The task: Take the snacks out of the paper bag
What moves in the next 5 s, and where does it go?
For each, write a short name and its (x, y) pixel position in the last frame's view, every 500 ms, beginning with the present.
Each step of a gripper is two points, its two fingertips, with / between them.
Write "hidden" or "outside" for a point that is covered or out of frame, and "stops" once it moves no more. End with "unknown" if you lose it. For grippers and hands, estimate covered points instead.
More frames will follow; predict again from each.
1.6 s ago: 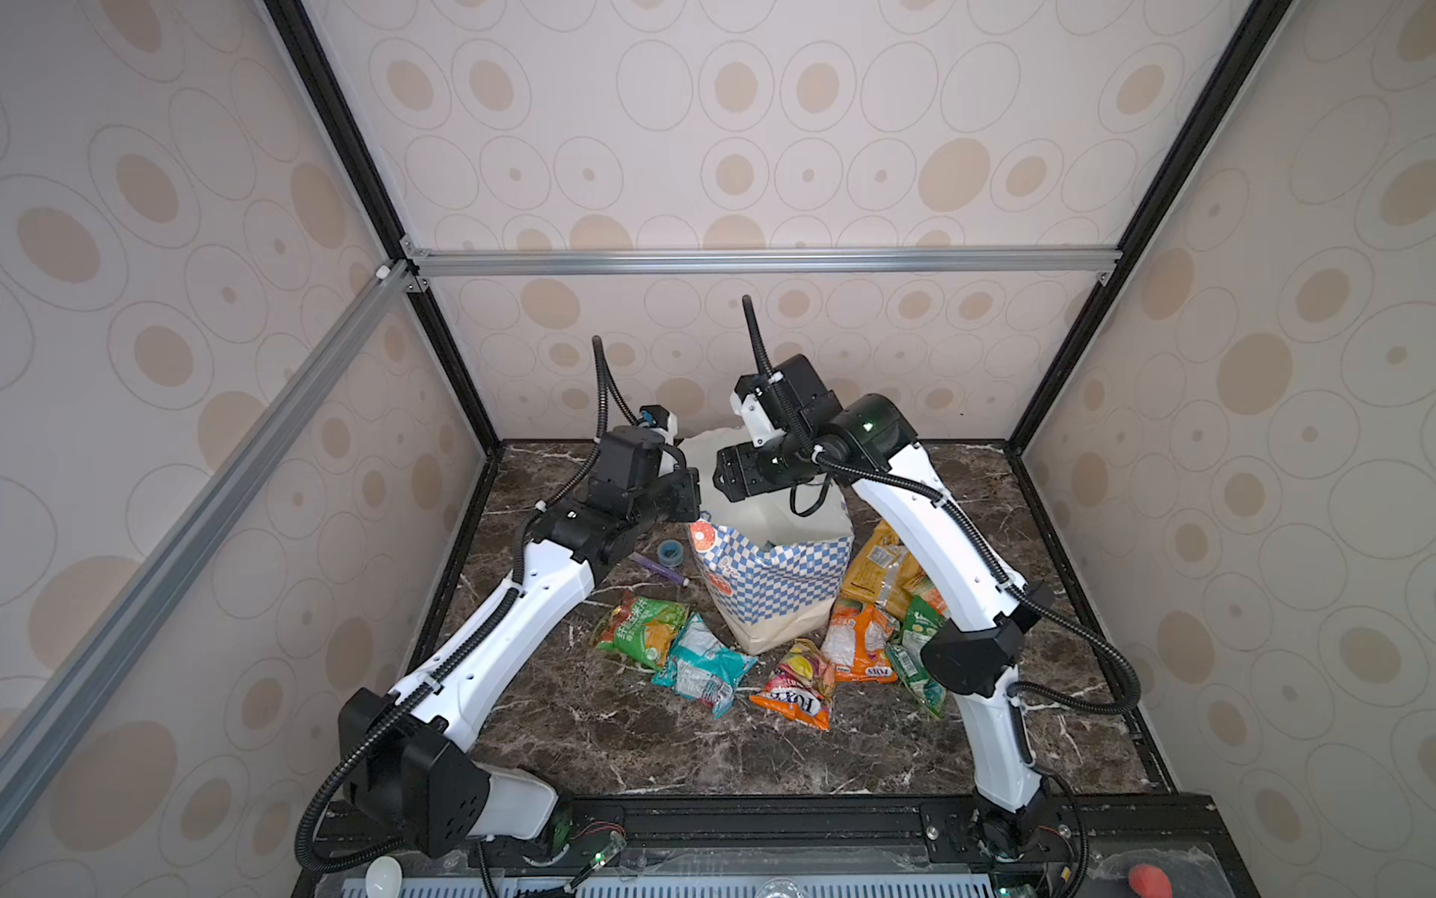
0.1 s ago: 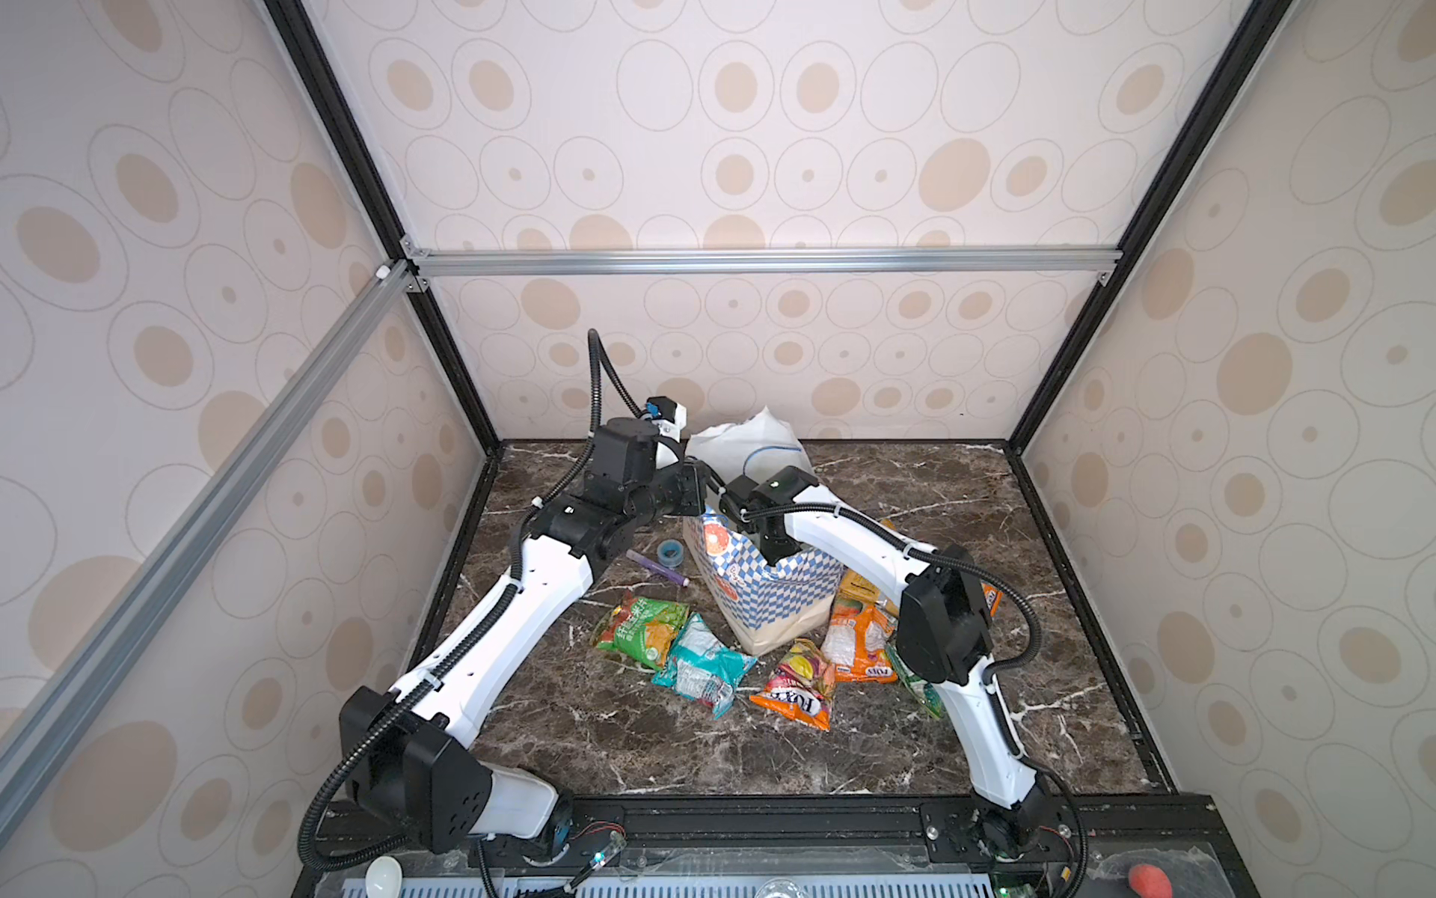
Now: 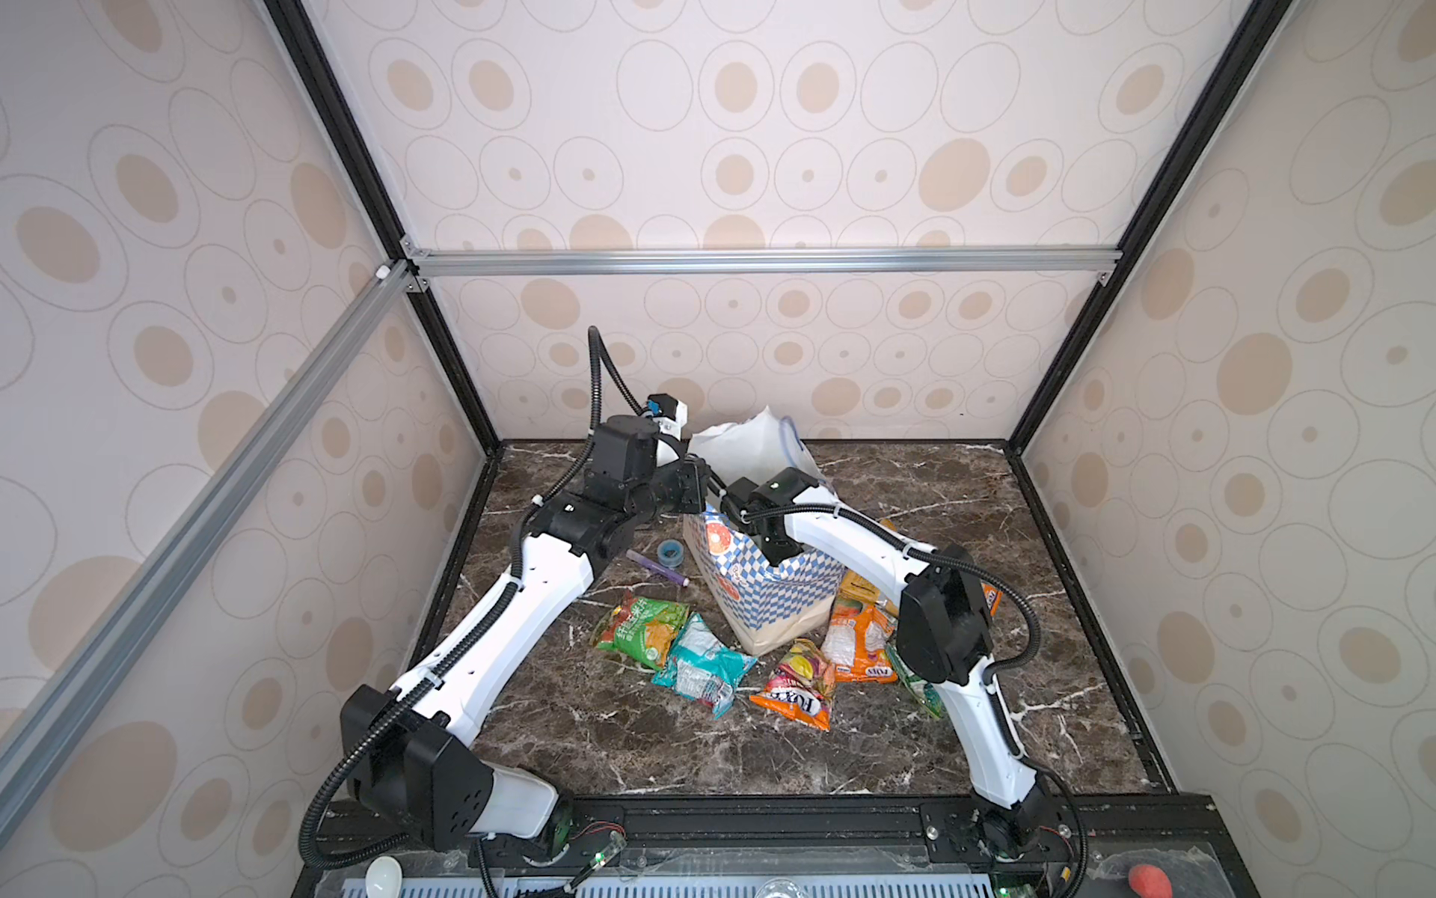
right gripper: (772, 570)/(790, 559) (758, 574)/(777, 564) (749, 576)/(769, 568) (757, 570)/(777, 567) (758, 565)/(779, 563) (746, 553)/(767, 561) (735, 533)/(749, 533) (736, 505)/(740, 482) (725, 498)/(727, 471) (710, 506)/(715, 490) (719, 524)/(734, 529)

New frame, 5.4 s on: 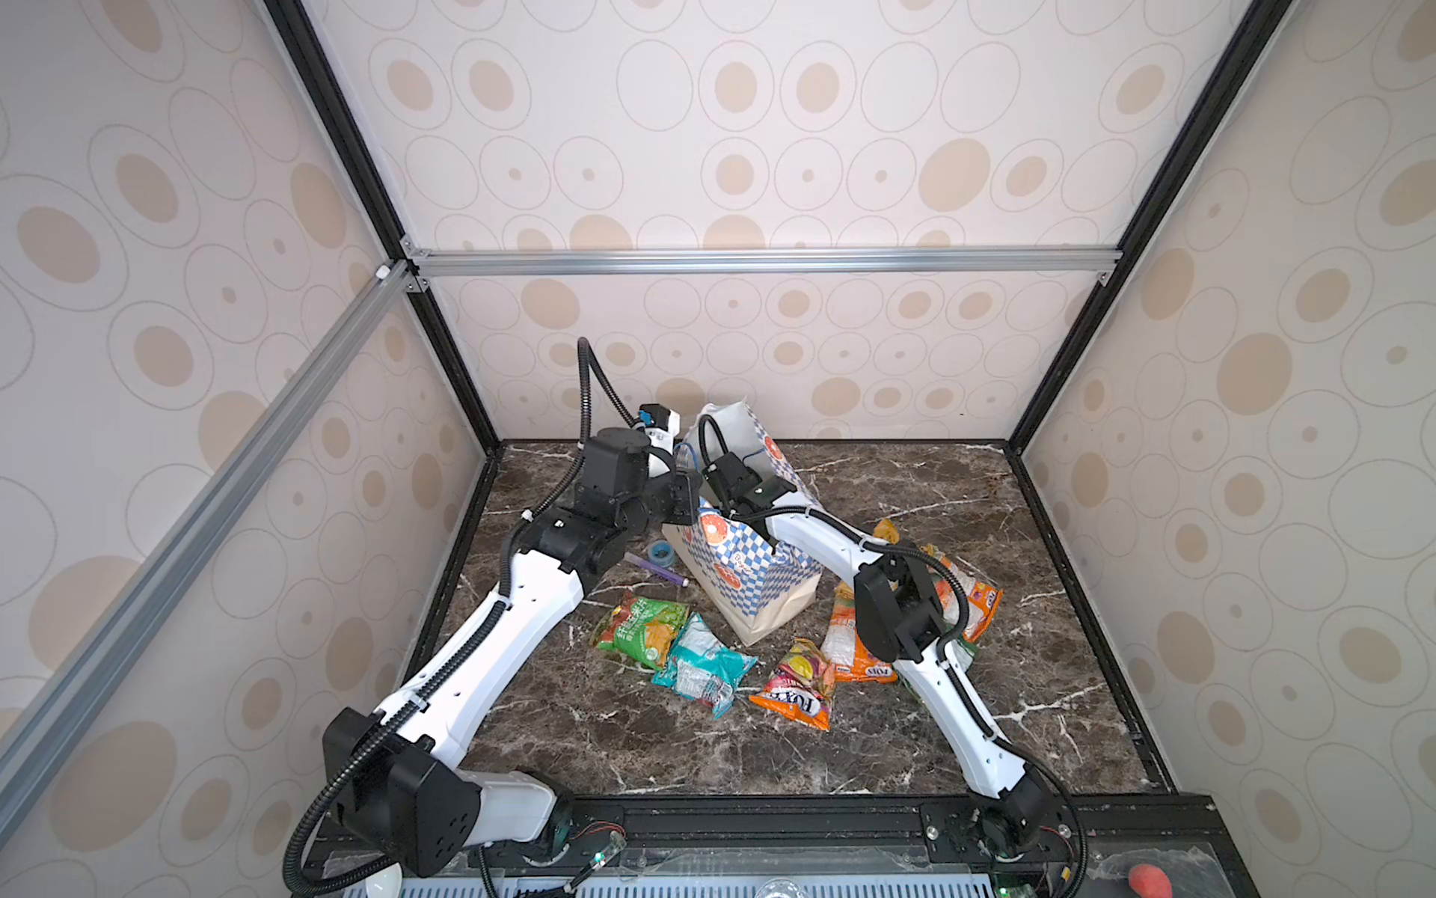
teal snack packet: hidden hidden hidden hidden hidden (734, 523) (723, 473) (747, 406) (885, 431) (882, 485) (828, 517)
left gripper: (698, 507)/(693, 501) (697, 507)/(693, 501) (696, 507)/(691, 501) (701, 501)/(695, 493) (711, 482)/(697, 474) (709, 467)/(682, 462) (720, 473)/(672, 456) (716, 462)/(655, 438) (737, 468)/(682, 441) (797, 504)/(746, 474) (828, 537)/(787, 512)
right gripper: (740, 552)/(758, 546) (753, 561)/(769, 554) (758, 566)/(772, 559) (752, 557)/(761, 555) (730, 525)/(738, 524) (720, 485)/(722, 474) (718, 439)/(720, 427) (749, 359)/(752, 348) (898, 396)/(902, 385) (892, 462)/(895, 451) (831, 495)/(835, 483)

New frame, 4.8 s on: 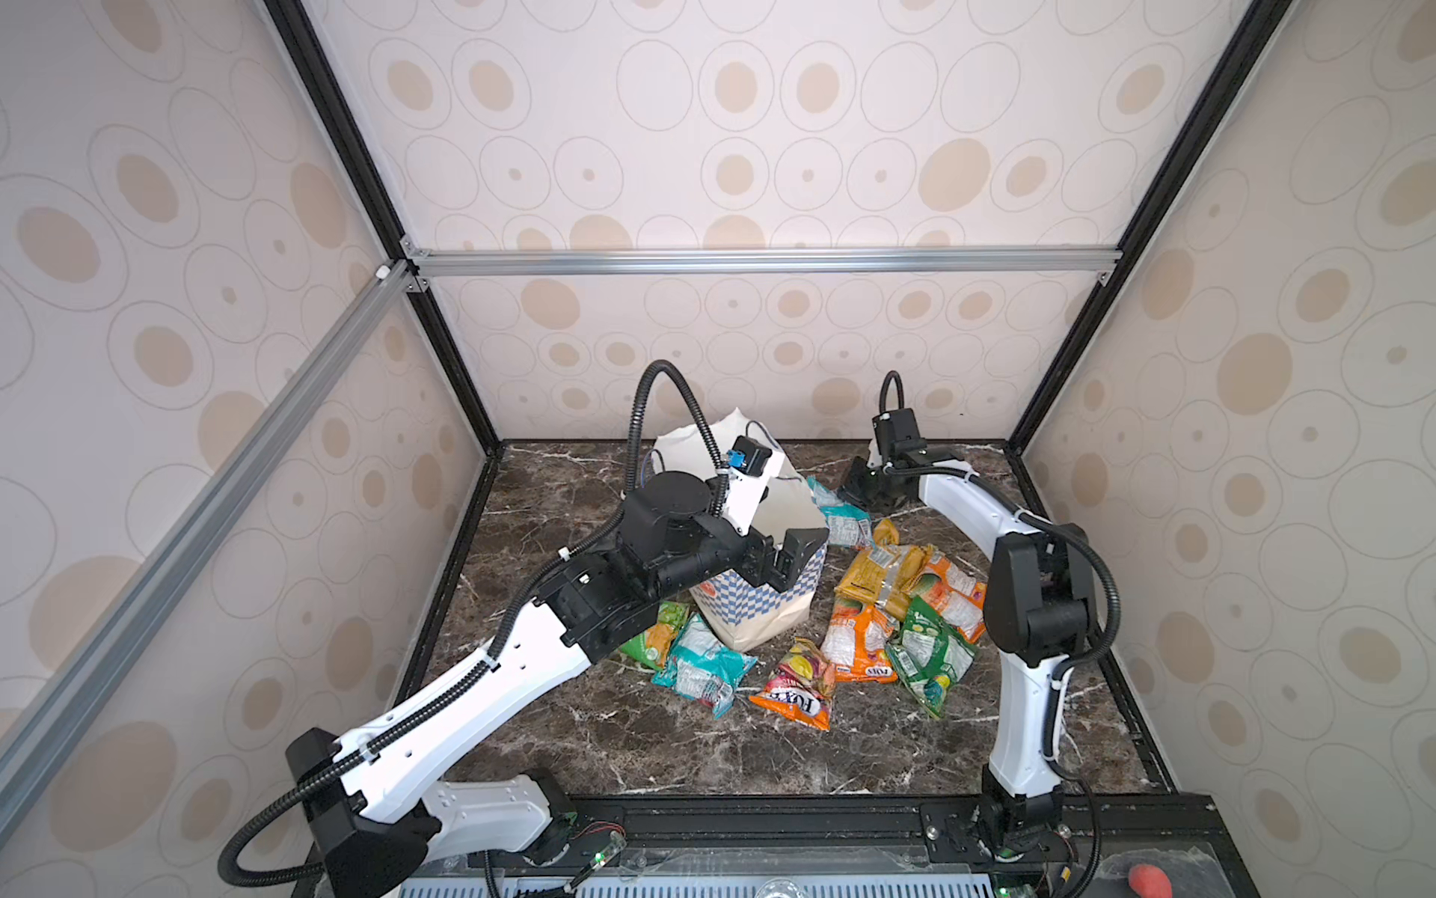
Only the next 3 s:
left gripper: (828, 532)/(783, 505) (828, 548)/(794, 525) (776, 507)/(722, 494) (626, 546)/(563, 534) (592, 590)/(521, 593) (597, 584)/(527, 588) (599, 574)/(531, 580)
right gripper: (839, 496)/(841, 487) (814, 494)/(821, 476) (868, 483)/(884, 456) (911, 572)/(931, 550) (909, 559)/(949, 546) (913, 584)/(958, 568) (915, 575)/(961, 563)

